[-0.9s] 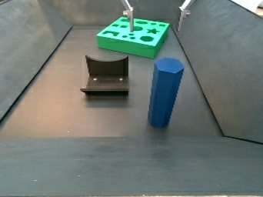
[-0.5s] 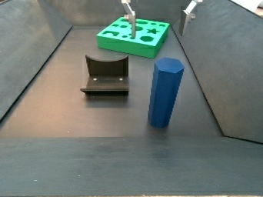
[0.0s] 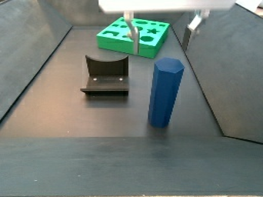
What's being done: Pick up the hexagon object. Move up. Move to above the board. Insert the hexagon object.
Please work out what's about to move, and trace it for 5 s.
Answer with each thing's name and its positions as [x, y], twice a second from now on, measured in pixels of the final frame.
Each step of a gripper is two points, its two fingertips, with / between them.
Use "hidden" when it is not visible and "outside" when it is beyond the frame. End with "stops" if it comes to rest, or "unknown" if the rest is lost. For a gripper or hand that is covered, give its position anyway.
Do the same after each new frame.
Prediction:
blue hexagonal prism: [165, 92] [165, 92] [163, 92] [163, 90] [163, 88] [165, 74] [169, 51] [168, 34] [165, 21] hidden hidden
gripper: [139, 51]/[182, 49] [141, 73]/[182, 70] [150, 79]/[176, 77] [155, 77]/[173, 76] [155, 75]/[174, 74] [156, 60]/[176, 59] [159, 35]/[181, 34] outside outside outside outside

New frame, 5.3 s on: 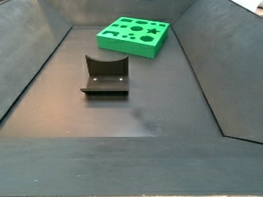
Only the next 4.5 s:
blue hexagonal prism: hidden hidden hidden [147, 2] [144, 6] [143, 11] [146, 15] [147, 19] [146, 22] [146, 25]
gripper: outside outside outside outside outside outside outside [142, 2]/[153, 2] [141, 13]/[152, 14] [141, 17]/[152, 19]

